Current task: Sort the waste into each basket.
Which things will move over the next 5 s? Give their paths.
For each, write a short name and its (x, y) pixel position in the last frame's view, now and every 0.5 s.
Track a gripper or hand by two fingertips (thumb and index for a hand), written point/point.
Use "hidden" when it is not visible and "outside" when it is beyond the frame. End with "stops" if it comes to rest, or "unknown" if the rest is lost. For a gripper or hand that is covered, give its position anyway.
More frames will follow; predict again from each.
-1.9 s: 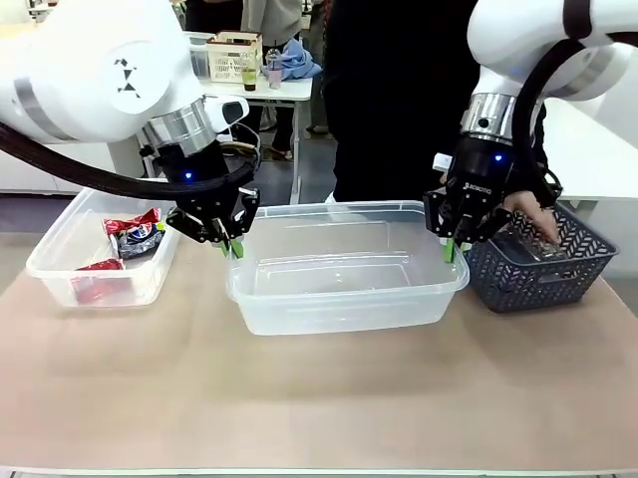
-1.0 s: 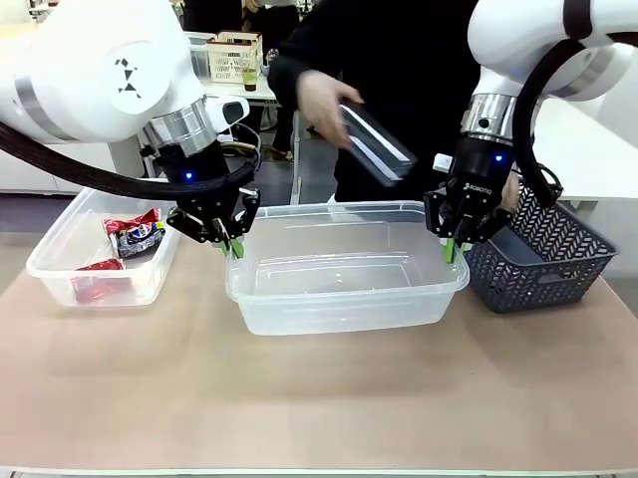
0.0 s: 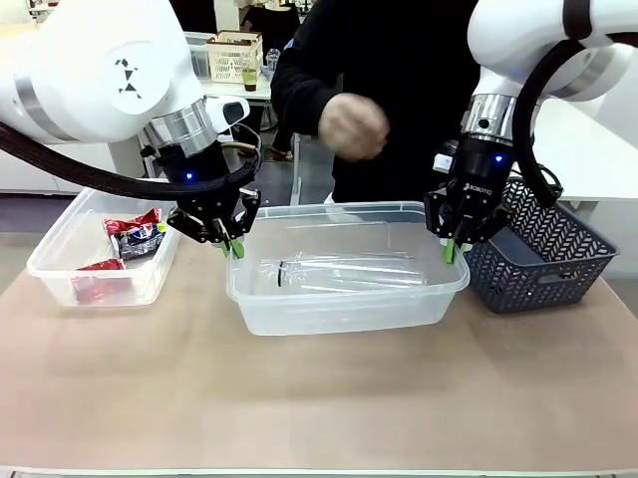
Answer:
clear plastic bin: (347, 267) (347, 267) (347, 267) (347, 267) (347, 267) (347, 267) (347, 267) (345, 262) (339, 242) (333, 225) (335, 223)
tall clear plastic container: (347, 274) (343, 276) (340, 278) (339, 279) (339, 279) (339, 279) (339, 279) (338, 275) (333, 258) (326, 240) (327, 239)
small clear plastic cup: hidden hidden (308, 255) (308, 255) (306, 255) (297, 257) (290, 258) (289, 253) (286, 231) (283, 213) (285, 212)
water bottle with blue cap and pink label: hidden hidden (516, 193) (448, 208) (377, 227) (364, 244) (354, 258) (354, 255) (354, 238) (347, 216) (349, 215)
hand on the left: (385, 134)/(379, 151) (373, 139)/(366, 157) (362, 144)/(353, 162) (370, 175)/(368, 195) (371, 200)/(377, 221) (325, 178)/(336, 194) (280, 159)/(296, 175) (251, 154)/(271, 196) (259, 166)/(283, 210) (258, 173)/(276, 207) (262, 171)/(279, 205)
hand on the right: (446, 171)/(461, 189) (472, 179)/(488, 198) (498, 188)/(515, 207) (471, 170)/(473, 191) (430, 151)/(420, 171) (394, 150)/(387, 166) (374, 151)/(366, 169) (412, 159)/(389, 201) (409, 158)/(384, 208) (403, 172)/(385, 212) (405, 170)/(387, 211)
robot's left gripper: (240, 255)/(234, 256) (240, 255)/(234, 256) (240, 255)/(234, 256) (240, 255)/(234, 256) (240, 255)/(234, 256) (240, 255)/(234, 256) (240, 255)/(234, 256) (240, 255)/(234, 256) (244, 218)/(238, 220) (250, 207)/(245, 209) (249, 206)/(244, 207)
robot's right gripper: (451, 265)/(445, 264) (451, 265)/(445, 264) (451, 266)/(445, 264) (451, 266)/(445, 264) (451, 266)/(445, 264) (451, 266)/(445, 264) (451, 266)/(445, 264) (451, 266)/(445, 264) (431, 240)/(427, 239) (424, 229)/(420, 227) (424, 227)/(419, 226)

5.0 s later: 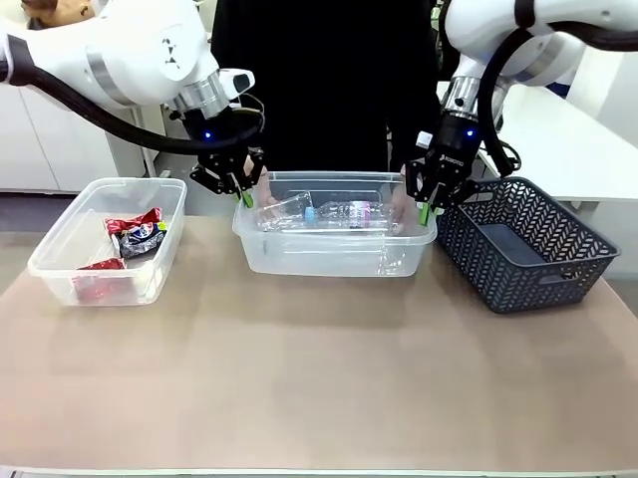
clear plastic bin: (335, 223) (334, 224) (333, 221) (334, 221) (334, 222) (330, 218) (326, 214) (313, 214) (266, 230) (228, 244) (228, 244)
tall clear plastic container: (327, 239) (326, 239) (325, 236) (326, 236) (326, 237) (324, 232) (321, 226) (308, 224) (256, 234) (213, 242) (213, 242)
small clear plastic cup: (285, 212) (284, 212) (284, 210) (285, 210) (286, 210) (284, 206) (282, 201) (279, 200) (267, 216) (257, 229) (257, 229)
water bottle with blue cap and pink label: (349, 215) (348, 215) (348, 212) (349, 212) (350, 212) (348, 210) (347, 207) (336, 209) (287, 233) (247, 253) (247, 253)
hand on the left: (262, 171)/(279, 205) (261, 171)/(279, 205) (261, 171)/(280, 201) (266, 172)/(282, 200) (267, 173)/(283, 200) (268, 166)/(280, 196) (268, 160)/(276, 192) (266, 157)/(271, 190) (253, 172)/(258, 193) (241, 186)/(245, 199) (237, 194)/(232, 212)
hand on the right: (405, 170)/(387, 211) (404, 171)/(387, 213) (405, 172)/(388, 213) (402, 174)/(389, 214) (401, 176)/(389, 215) (401, 173)/(388, 213) (401, 170)/(387, 211) (394, 171)/(380, 208) (359, 182)/(348, 204) (346, 197)/(340, 206) (401, 219)/(407, 229)
robot's left gripper: (249, 206)/(244, 207) (267, 195)/(226, 205) (269, 182)/(232, 192) (273, 177)/(229, 191) (273, 177)/(229, 191) (277, 160)/(233, 181) (173, 112)/(153, 166) (124, 115)/(122, 176) (132, 111)/(128, 173) stops
robot's right gripper: (424, 227)/(419, 226) (434, 220)/(410, 212) (432, 191)/(400, 176) (437, 184)/(398, 167) (439, 186)/(400, 169) (446, 162)/(409, 134) (575, 111)/(567, 37) (587, 140)/(583, 71) (592, 133)/(591, 61) stops

